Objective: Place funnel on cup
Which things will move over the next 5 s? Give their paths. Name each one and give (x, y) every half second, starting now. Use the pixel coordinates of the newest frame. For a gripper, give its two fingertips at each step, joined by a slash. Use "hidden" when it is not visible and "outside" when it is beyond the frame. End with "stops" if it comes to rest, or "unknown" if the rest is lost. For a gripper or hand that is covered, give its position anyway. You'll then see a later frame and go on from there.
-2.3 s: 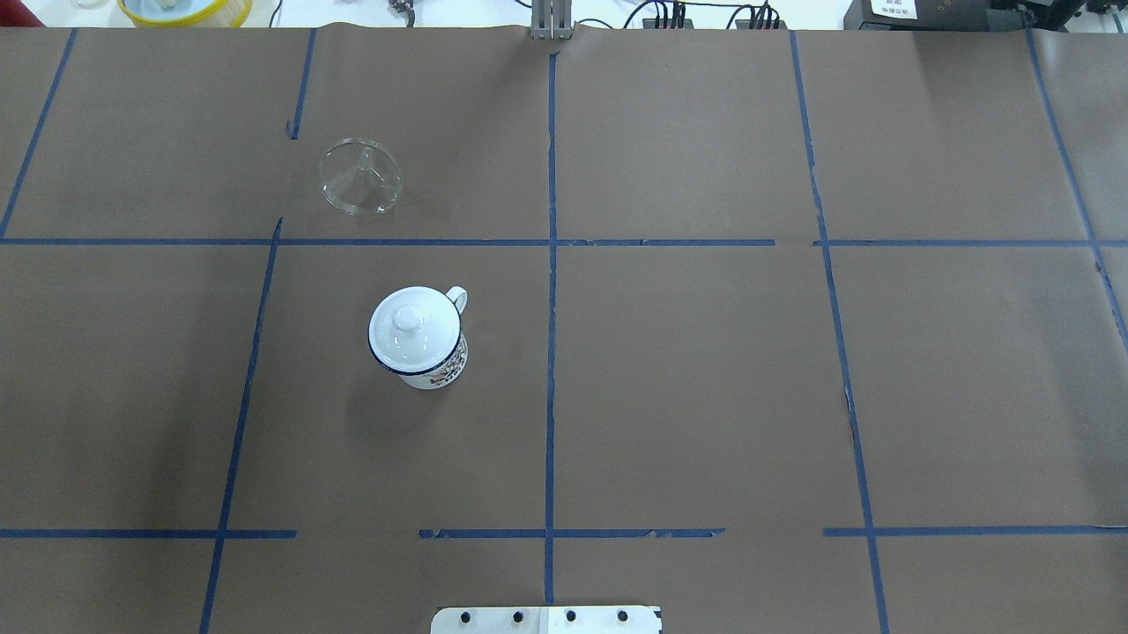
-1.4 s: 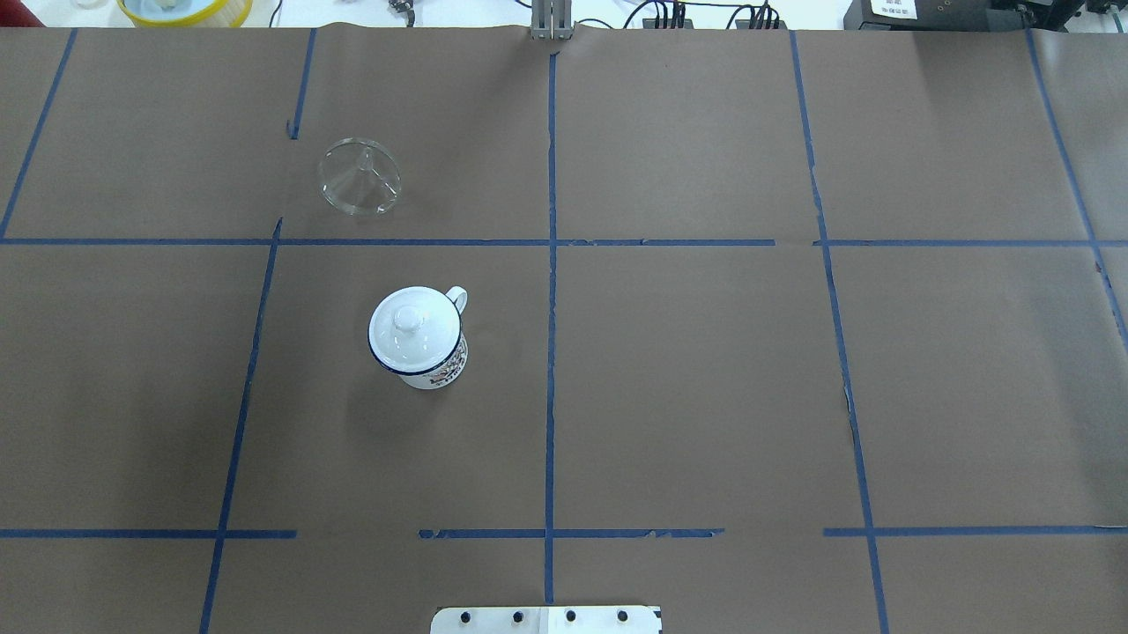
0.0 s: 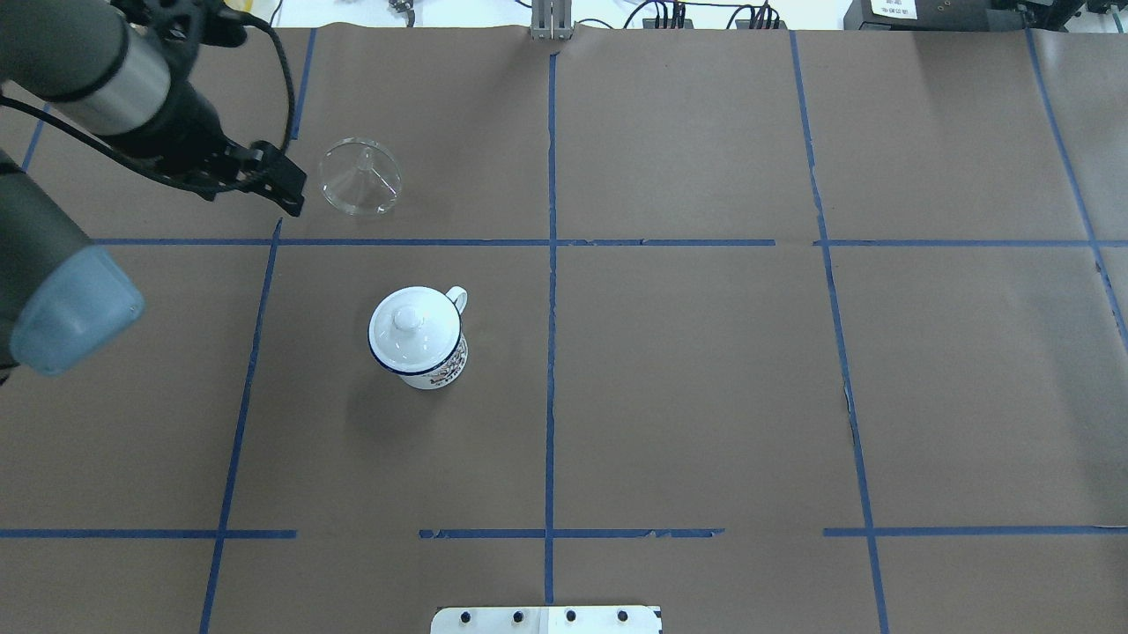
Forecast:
white enamel lid: (414, 328) (414, 328) (414, 328) (414, 328) (414, 328) (414, 328) (414, 328) (416, 329) (379, 312) (334, 290) (309, 295)
robot's left gripper: (221, 195)/(298, 210) (311, 270)/(386, 283) (357, 292)/(430, 302) (379, 304)/(433, 312) (384, 308)/(428, 314) (387, 317)/(431, 324) (390, 320)/(429, 327) (396, 322)/(423, 326) (383, 320)/(412, 324) (328, 272)/(359, 277) (248, 289)/(278, 295)

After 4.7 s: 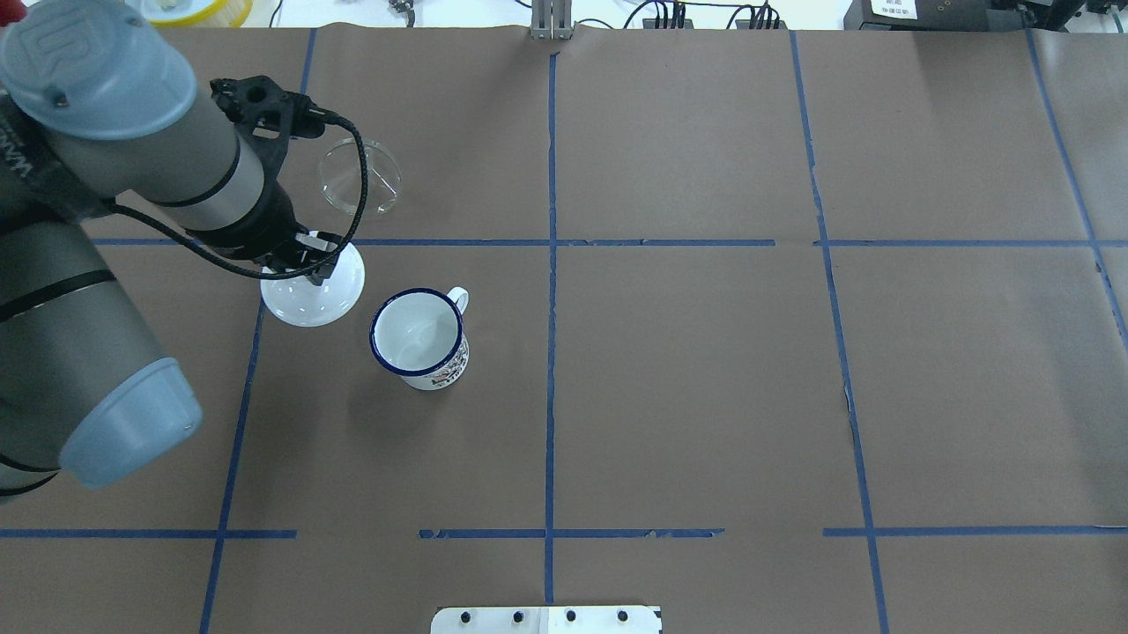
white enamel lid: (312, 280) (305, 309) (299, 339) (293, 365) stops
robot's left gripper: (290, 271)/(320, 277) (231, 305)/(259, 311) (267, 347)/(292, 350) (272, 362)/(297, 365) (261, 360)/(305, 367) (245, 329)/(311, 339) (265, 250)/(336, 246) (309, 227)/(364, 188) (352, 210)/(387, 159) (364, 184)/(391, 129) (365, 167)/(387, 121)

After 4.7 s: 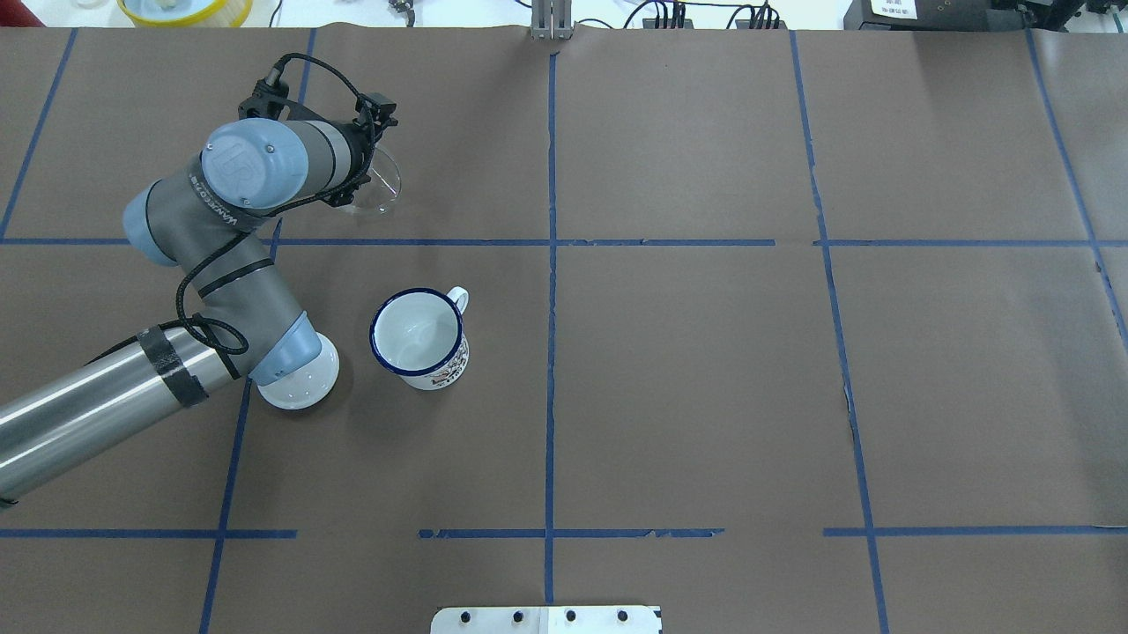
clear funnel: (359, 176) (359, 176) (364, 174) (366, 161) (348, 154) (323, 155) (305, 214) (352, 293) (386, 321) (396, 328) (403, 334)
robot's left gripper: (364, 175)/(390, 122) (371, 157)/(384, 129) (377, 146)/(381, 138) (381, 127)/(382, 125) (381, 94)/(382, 91) (360, 115)/(362, 113) (345, 179)/(348, 178) (404, 270)/(406, 269) (436, 303)/(439, 302) (445, 313)/(448, 312) (451, 324)/(454, 323)

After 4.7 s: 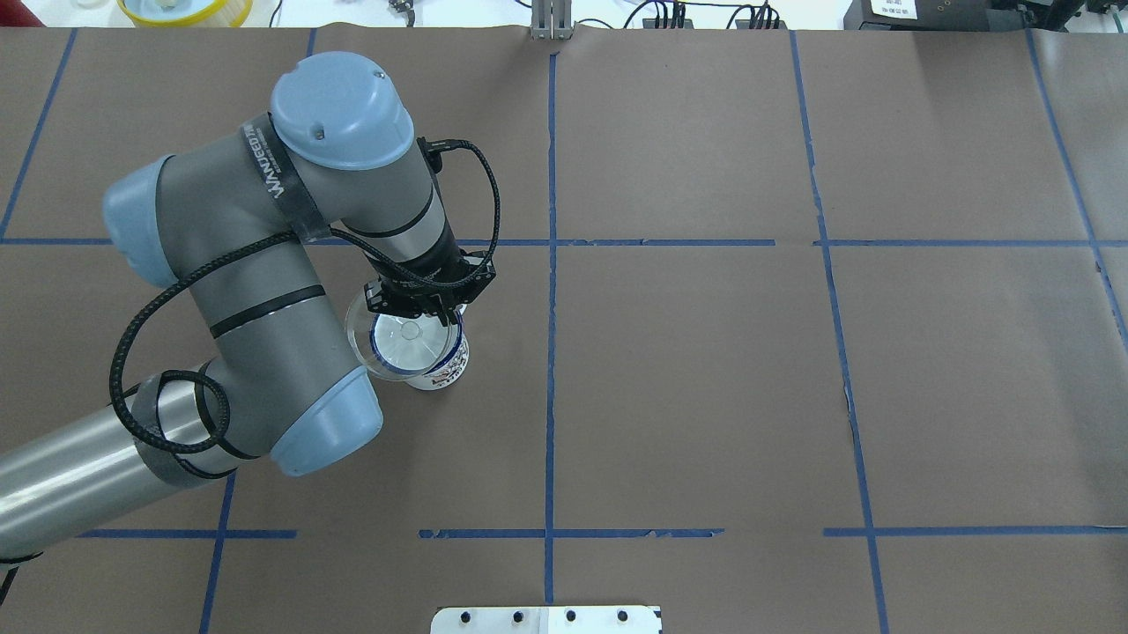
robot's left gripper: (448, 318)/(451, 317) (452, 327)/(455, 326) (427, 333)/(479, 320) (413, 327)/(491, 308) (367, 309)/(449, 290) (228, 203)/(311, 209) (120, 156)/(199, 175) (16, 164)/(88, 186) outside outside outside

